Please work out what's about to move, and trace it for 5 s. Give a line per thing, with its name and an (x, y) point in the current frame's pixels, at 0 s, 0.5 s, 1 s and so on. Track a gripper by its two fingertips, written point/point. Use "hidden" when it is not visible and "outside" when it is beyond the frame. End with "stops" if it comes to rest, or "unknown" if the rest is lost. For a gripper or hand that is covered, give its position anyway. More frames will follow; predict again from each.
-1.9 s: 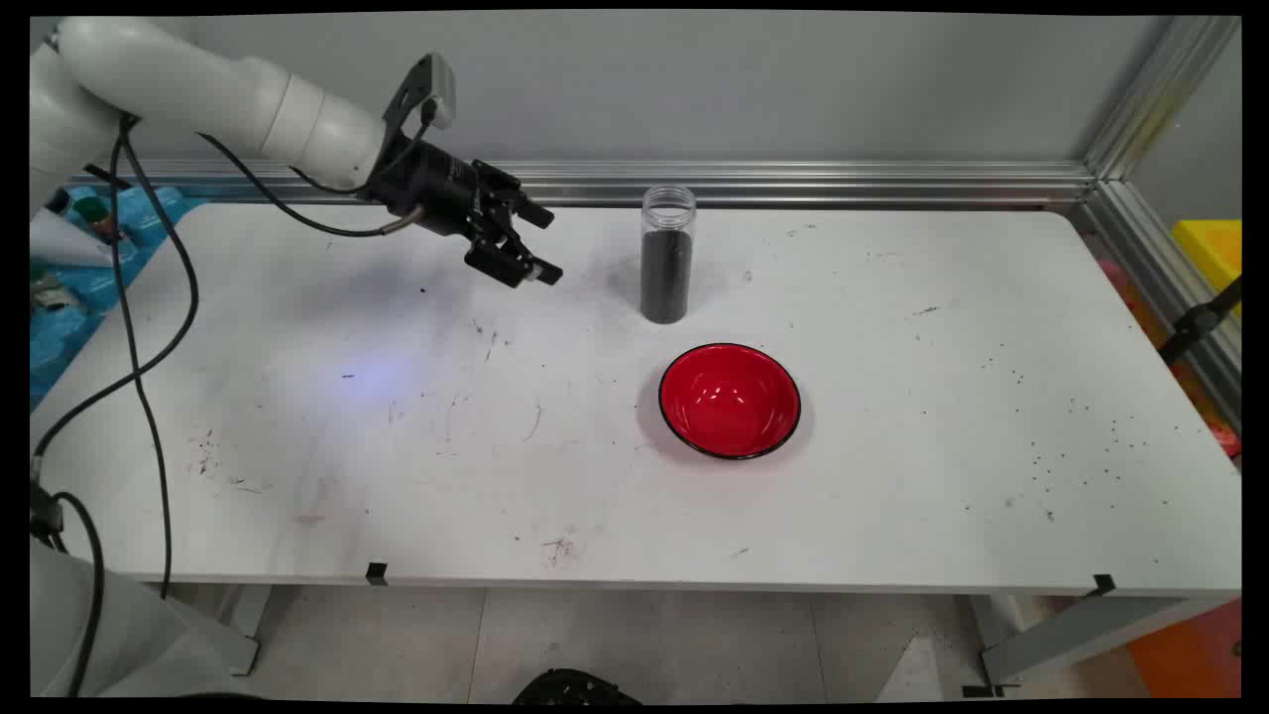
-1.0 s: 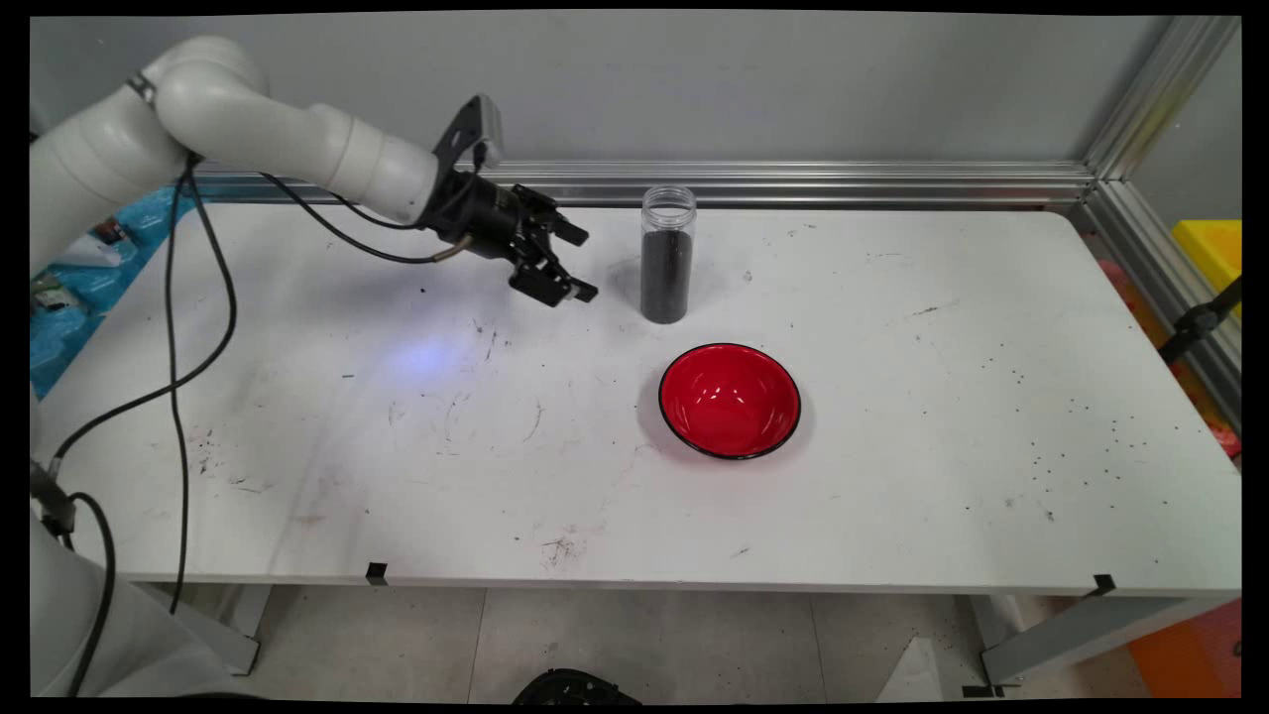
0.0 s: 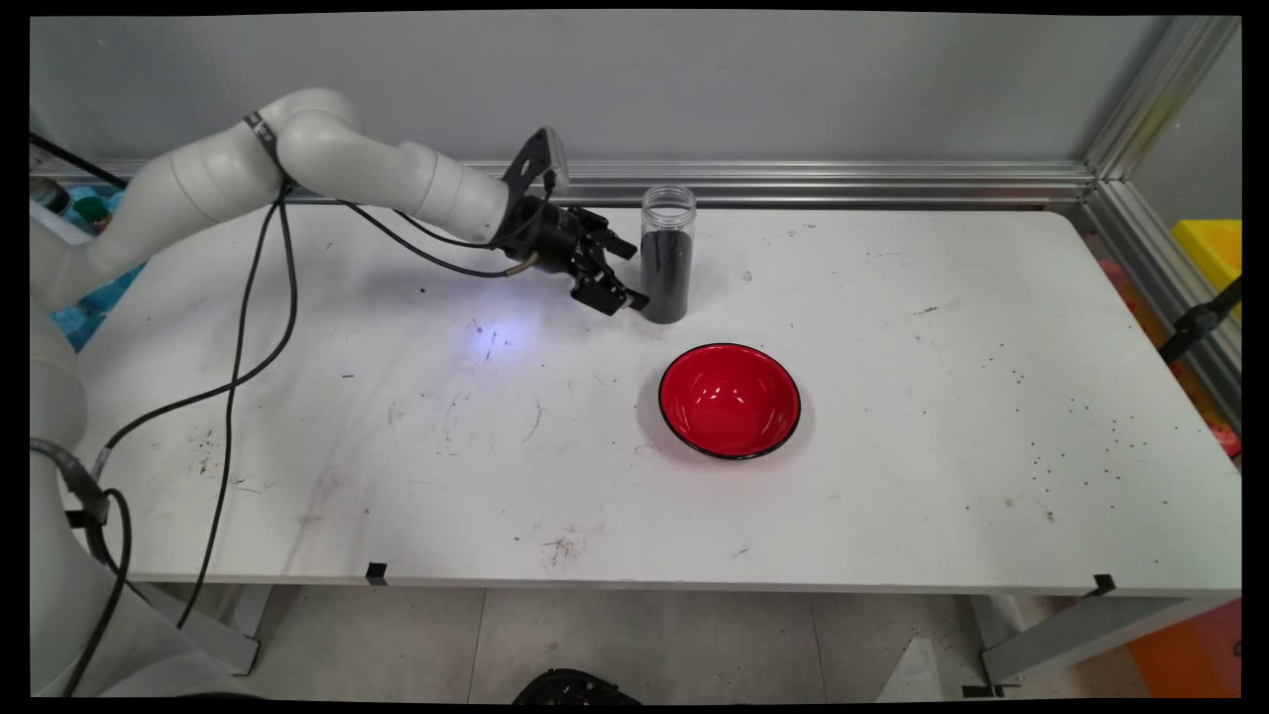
clear jar of dark beans: (666, 256) (666, 256) (666, 256) (666, 256) (668, 257) (662, 248) (661, 228) (659, 207) (657, 209) (662, 214) (681, 216)
black robot gripper: (646, 303)/(634, 252) (655, 308)/(643, 258) (664, 312)/(652, 264) (674, 313)/(663, 268) (677, 310)/(668, 273) (672, 302)/(662, 264) (670, 282)/(662, 242) (669, 262)/(662, 220) (666, 261)/(662, 216) (671, 262)/(668, 215) (689, 265)/(688, 213)

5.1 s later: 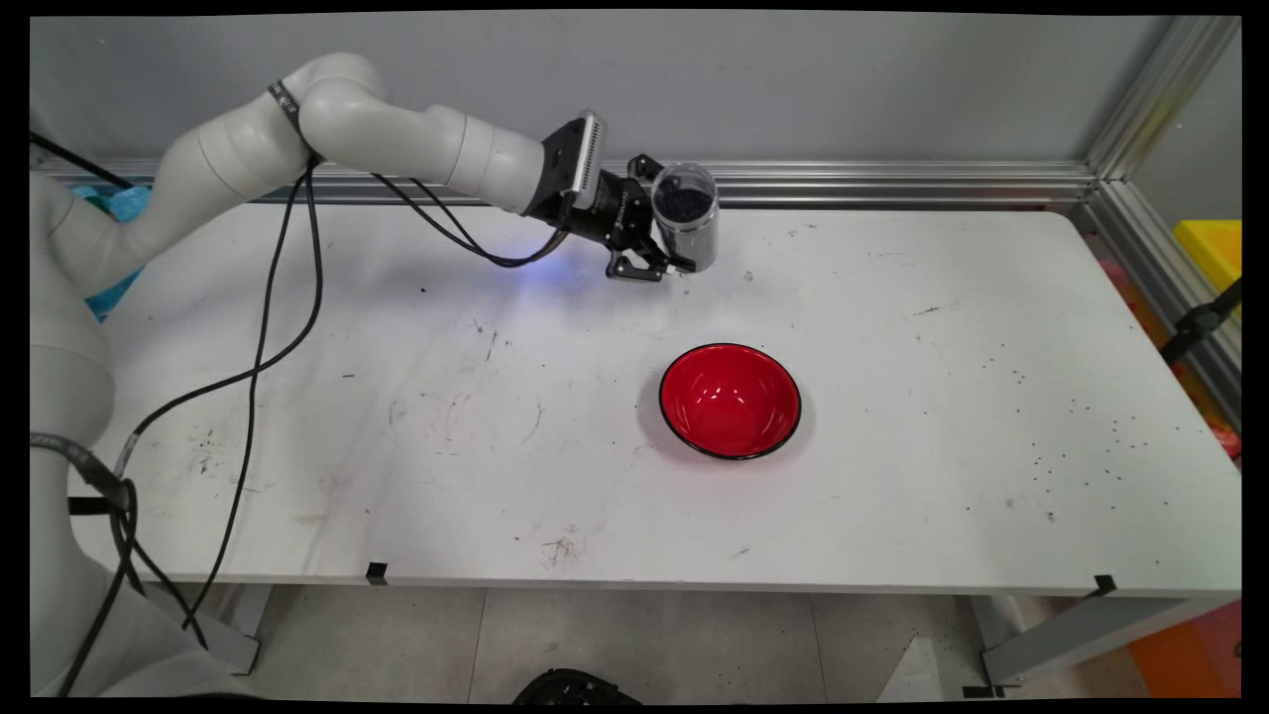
clear jar of dark beans: (686, 216) (698, 227) (692, 244) (690, 246) (706, 248) (715, 260) (724, 274) (727, 273) (738, 268) (752, 268) (761, 275)
black robot gripper: (694, 266)/(694, 212) (700, 272)/(704, 213) (694, 278)/(702, 218) (698, 259)/(711, 209) (714, 246)/(729, 201) (724, 249)/(739, 211) (734, 256)/(748, 224) (741, 247)/(752, 219) (755, 236)/(767, 210) (770, 233)/(782, 210) (783, 236)/(794, 217)

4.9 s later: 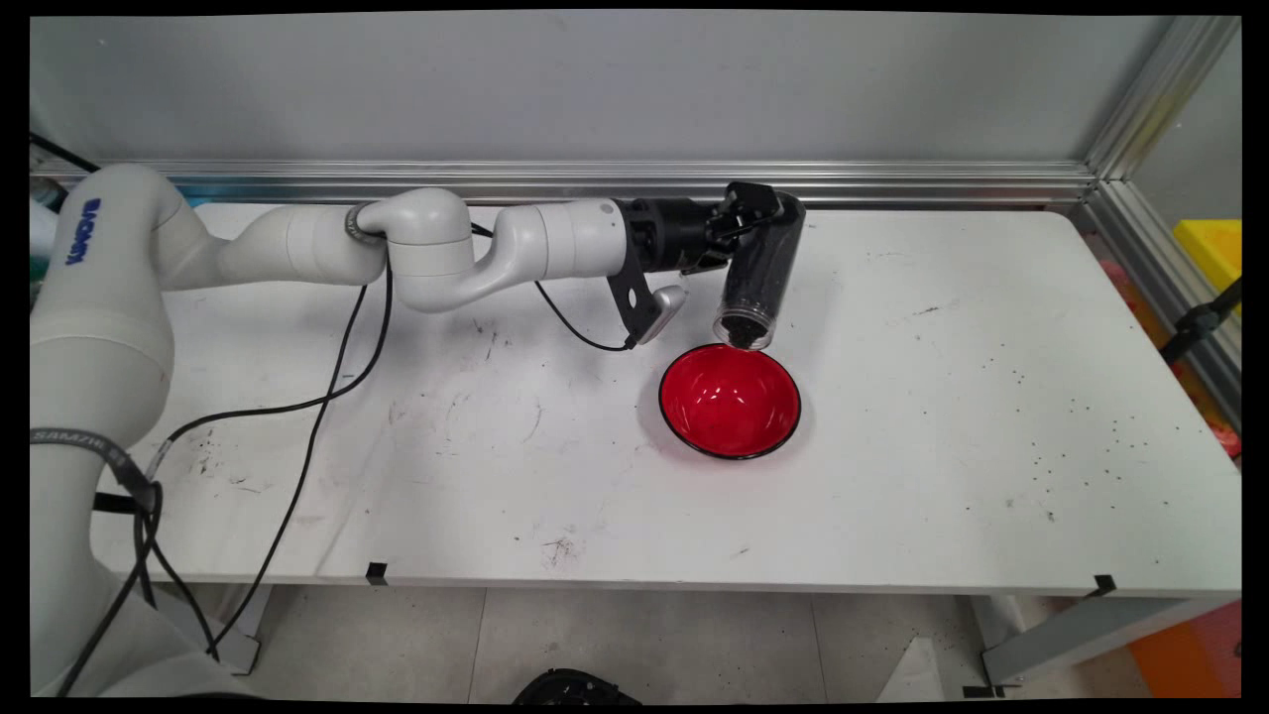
clear jar of dark beans: (761, 272) (761, 283) (764, 290) (769, 294) (771, 296) (771, 296) (771, 296) (768, 297) (764, 298) stops
black robot gripper: (781, 234)/(793, 214) (786, 241)/(796, 227) (793, 245)/(800, 234) (800, 246)/(808, 237) (804, 249)/(812, 241) (804, 250)/(812, 242) (803, 250)/(811, 242) (799, 253)/(807, 243) (795, 258)/(804, 244) (788, 265)/(799, 246) (775, 276)/(789, 248)

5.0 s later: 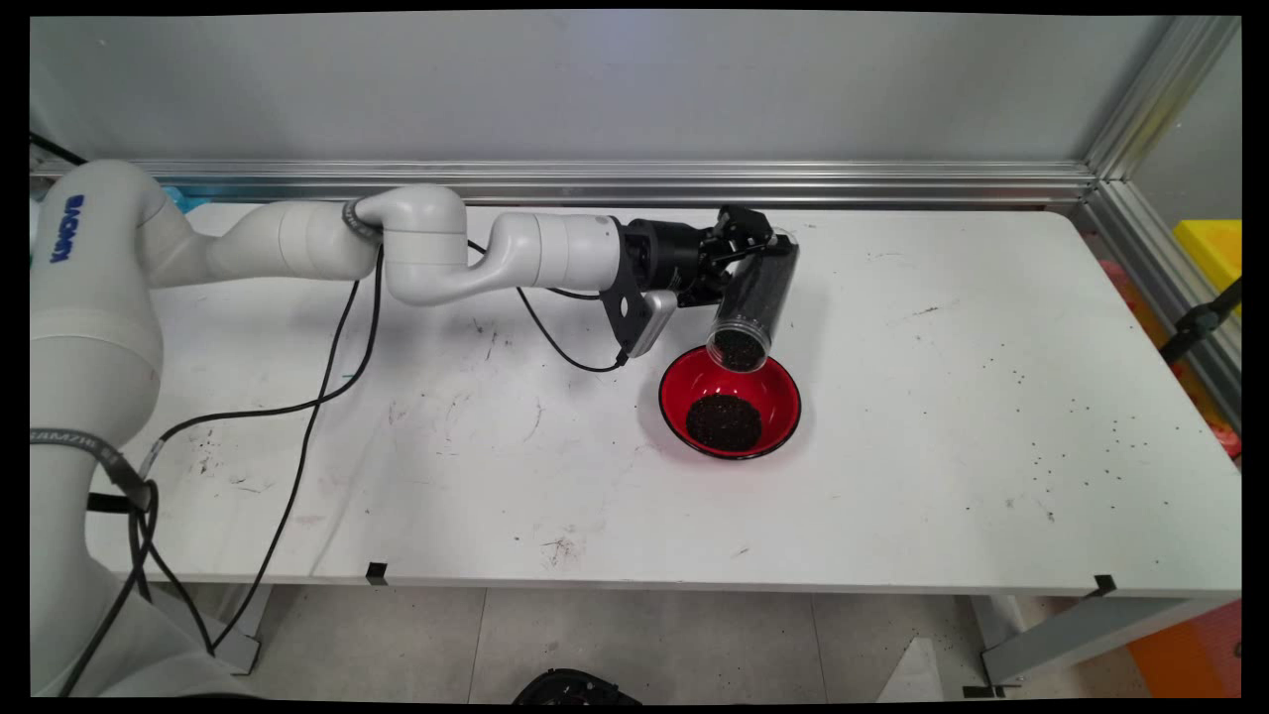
clear jar of dark beans: (755, 303) (751, 294) (748, 270) (737, 241) (726, 220) (714, 222) (702, 223) (694, 225) (696, 235) (696, 247) (697, 255)
black robot gripper: (775, 276)/(789, 248) (765, 277)/(781, 239) (755, 272)/(773, 224) (747, 266)/(757, 214) (734, 267)/(734, 216) (725, 273)/(721, 226) (715, 279)/(708, 236) (710, 284)/(700, 244) (712, 290)/(702, 251) (710, 303)/(700, 263) (711, 310)/(701, 270)

